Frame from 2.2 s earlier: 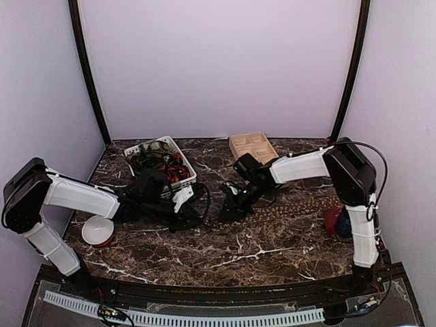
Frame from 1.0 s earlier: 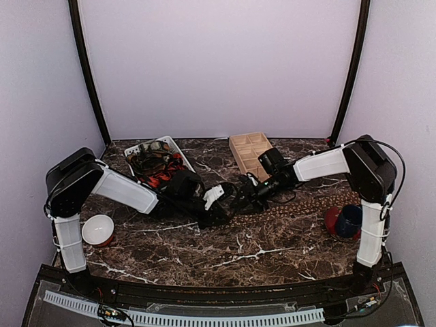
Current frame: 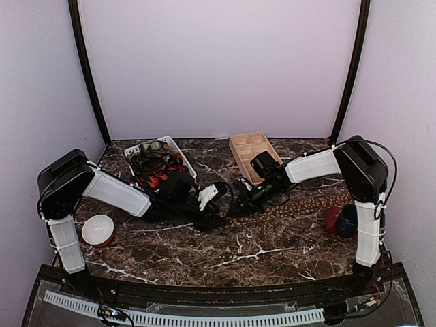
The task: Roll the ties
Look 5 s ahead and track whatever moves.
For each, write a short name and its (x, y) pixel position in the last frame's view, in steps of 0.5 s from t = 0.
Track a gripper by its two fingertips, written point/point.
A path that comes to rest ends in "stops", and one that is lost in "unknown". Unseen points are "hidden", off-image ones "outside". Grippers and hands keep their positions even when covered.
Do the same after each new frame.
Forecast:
robot's left gripper: (219, 211)/(226, 223) (218, 213)/(223, 224) (221, 217)/(224, 223) (224, 214)/(227, 219) (216, 209)/(226, 230) (219, 211)/(228, 231) (222, 220)/(225, 228) (221, 221)/(224, 229) (216, 219)/(222, 234) (223, 222)/(227, 231) (212, 228)/(215, 237)

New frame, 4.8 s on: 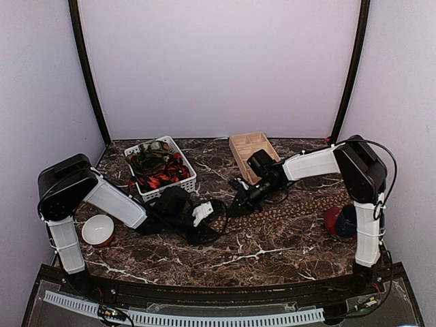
robot's left gripper: (215, 228)/(218, 235) (212, 224)/(216, 238) (207, 223)/(213, 239) (215, 223)/(221, 238) (208, 227)/(212, 243) (203, 229)/(209, 243) (208, 226)/(212, 235) (222, 225)/(227, 234) (216, 227)/(222, 240) (210, 227)/(215, 238) (210, 214)/(218, 230)
robot's right gripper: (227, 216)/(228, 216) (226, 223)/(226, 223) (226, 222)/(227, 222) (226, 222)/(226, 222) (227, 226)/(227, 226) stops

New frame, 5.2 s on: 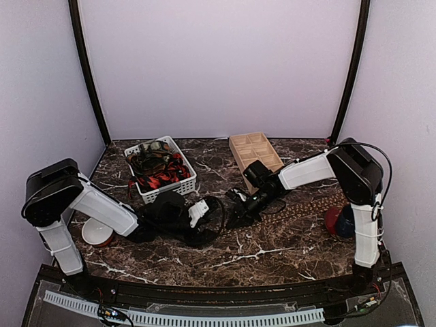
robot's left gripper: (209, 221)/(218, 235) (202, 225)/(213, 240) (212, 224)/(223, 224) (215, 231)/(226, 221) (209, 234)/(222, 224) (203, 224)/(215, 239) (209, 227)/(215, 241) (208, 227)/(213, 240) (199, 231)/(206, 246) (206, 233)/(209, 243) (227, 225)/(231, 234)

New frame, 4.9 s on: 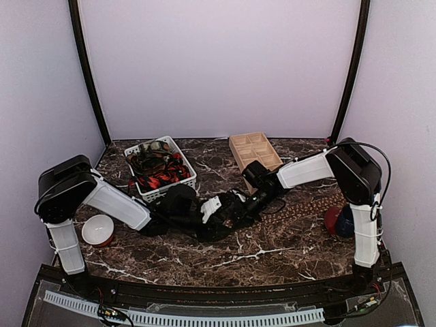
robot's left gripper: (226, 223)/(230, 231) (224, 229)/(228, 236) (224, 229)/(228, 236) (224, 229)/(228, 236) (224, 229)/(228, 236) (218, 229)/(225, 242) (220, 224)/(229, 242) (221, 231)/(225, 239) (221, 231)/(225, 239) (221, 231)/(224, 239) (218, 234)/(221, 242)
robot's right gripper: (228, 230)/(229, 230) (230, 226)/(234, 227) (232, 224)/(238, 227) (230, 224)/(230, 224) (229, 226)/(235, 230) (231, 227)/(231, 227) (232, 228)/(233, 228) (227, 223)/(233, 225) (226, 226)/(232, 229) (224, 225)/(231, 229) (228, 232)/(229, 232)

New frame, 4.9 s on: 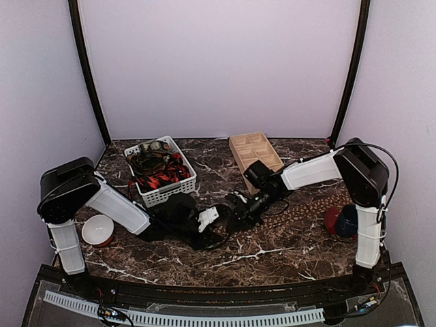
robot's left gripper: (219, 233)/(223, 241) (217, 235)/(220, 244) (217, 235)/(220, 244) (217, 233)/(221, 247) (208, 235)/(214, 252) (217, 234)/(221, 243) (226, 231)/(229, 239) (224, 233)/(228, 241) (225, 233)/(228, 241) (219, 232)/(226, 247) (206, 206)/(222, 227)
robot's right gripper: (227, 231)/(229, 232) (223, 229)/(229, 232) (218, 230)/(223, 233) (224, 234)/(225, 234) (226, 236)/(227, 236) (226, 236)/(227, 236) (226, 236)/(227, 236) (230, 218)/(237, 221) (224, 227)/(230, 230) (228, 234)/(228, 234) (232, 235)/(232, 235)

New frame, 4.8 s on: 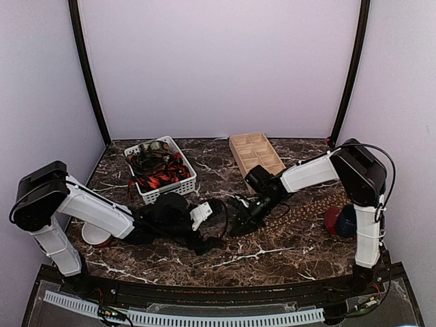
robot's left gripper: (211, 219)/(223, 243) (212, 230)/(225, 252) (222, 233)/(229, 247) (203, 235)/(212, 255) (211, 233)/(220, 249) (209, 238)/(213, 248) (209, 236)/(217, 253) (213, 237)/(218, 246) stops
robot's right gripper: (232, 236)/(232, 236) (231, 235)/(232, 235) (229, 234)/(229, 234) (217, 232)/(217, 233) (217, 233)/(218, 234) (216, 230)/(217, 230) (218, 235)/(218, 236) (217, 235)/(221, 236) (215, 233)/(219, 234) (218, 236)/(223, 238) (216, 231)/(223, 234)

